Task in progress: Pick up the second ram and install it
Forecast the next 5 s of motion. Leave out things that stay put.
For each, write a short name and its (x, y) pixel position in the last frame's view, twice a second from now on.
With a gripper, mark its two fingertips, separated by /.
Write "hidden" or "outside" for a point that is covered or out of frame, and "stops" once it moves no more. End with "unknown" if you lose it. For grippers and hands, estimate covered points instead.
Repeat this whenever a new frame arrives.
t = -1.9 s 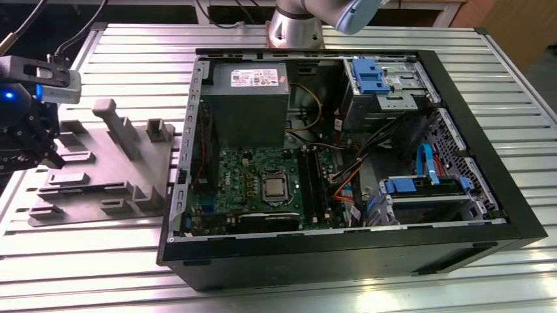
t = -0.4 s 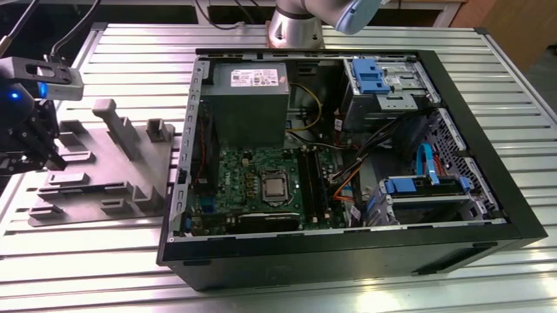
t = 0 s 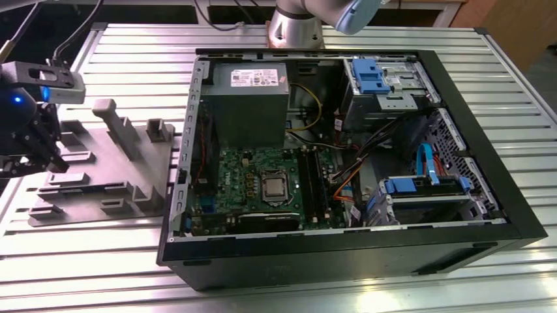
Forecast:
robot gripper: (67, 167)/(64, 171) (69, 168)/(66, 173) (70, 169)/(68, 174) (71, 170)/(69, 176) (73, 168)/(67, 179) (75, 164)/(65, 183) (76, 165)/(66, 183) (78, 167)/(68, 186) (80, 169)/(70, 187) stops

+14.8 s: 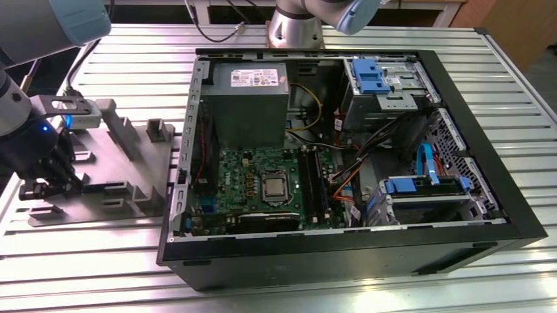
dark RAM stick: (84, 190) (84, 190) (83, 189) (83, 189) (83, 189) (82, 188) (81, 187) (78, 185) (75, 182) (72, 179) (71, 178)
robot gripper: (84, 185)/(81, 190) (83, 185)/(80, 190) (83, 185)/(80, 190) (82, 185)/(80, 190) (82, 184)/(79, 190) (81, 184)/(79, 189) (80, 183)/(77, 188) (77, 180)/(75, 186) (75, 178)/(72, 183) (72, 174)/(69, 180) (70, 173)/(67, 178)

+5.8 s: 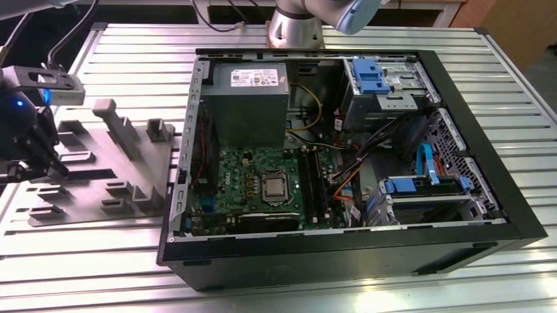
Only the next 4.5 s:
dark RAM stick: (69, 176) (65, 172) (61, 169) (57, 165) (52, 161) (47, 157) (42, 153) (36, 148) (28, 141) (23, 135)
robot gripper: (68, 171)/(65, 176) (64, 168)/(61, 172) (59, 164)/(57, 169) (55, 160)/(52, 165) (49, 156)/(46, 161) (43, 152)/(41, 157) (37, 148)/(35, 153) (31, 143)/(28, 148) (24, 136)/(21, 141) (17, 130)/(14, 135)

